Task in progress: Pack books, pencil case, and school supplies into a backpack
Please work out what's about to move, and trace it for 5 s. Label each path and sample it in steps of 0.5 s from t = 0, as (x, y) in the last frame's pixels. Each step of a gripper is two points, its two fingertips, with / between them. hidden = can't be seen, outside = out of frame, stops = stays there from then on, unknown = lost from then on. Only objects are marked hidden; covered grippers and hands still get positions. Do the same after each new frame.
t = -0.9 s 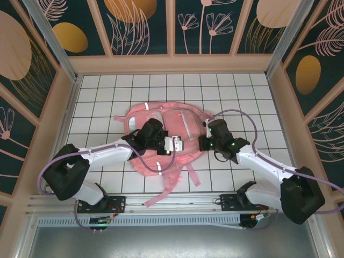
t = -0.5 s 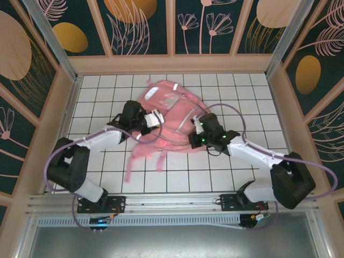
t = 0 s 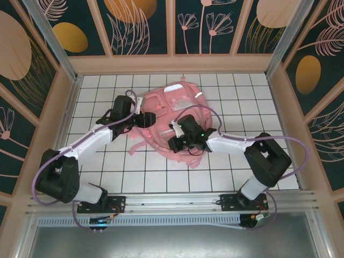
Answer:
pink backpack: (173, 121) (171, 124) (171, 121) (171, 117) (166, 118) (164, 120) stops
robot's left gripper: (146, 116)/(156, 117) (154, 138)/(158, 135) (151, 132)/(151, 132) (149, 122)/(151, 121) (130, 126)/(138, 123) (142, 136)/(149, 130) (149, 135)/(149, 135) (150, 135)/(150, 135) (139, 131)/(147, 129) (104, 121)/(125, 121) (102, 121)/(122, 122)
robot's right gripper: (167, 144)/(167, 144) (159, 146)/(159, 146) (166, 143)/(166, 143) (181, 136)/(181, 136) (157, 144)/(157, 144) (155, 146)/(155, 146) (158, 144)/(158, 144) (176, 137)/(177, 136) (193, 128)/(206, 122) (239, 114)/(261, 117) (239, 123)/(258, 126)

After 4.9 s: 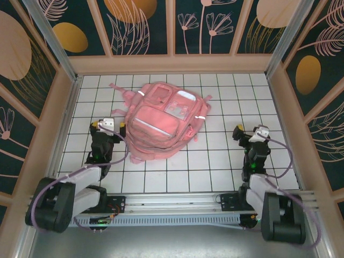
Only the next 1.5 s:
robot's left gripper: (101, 122)/(121, 122) (98, 115)/(117, 114) (97, 117)/(116, 116) (96, 117)/(115, 116)
robot's right gripper: (240, 125)/(259, 129) (232, 114)/(250, 115) stops

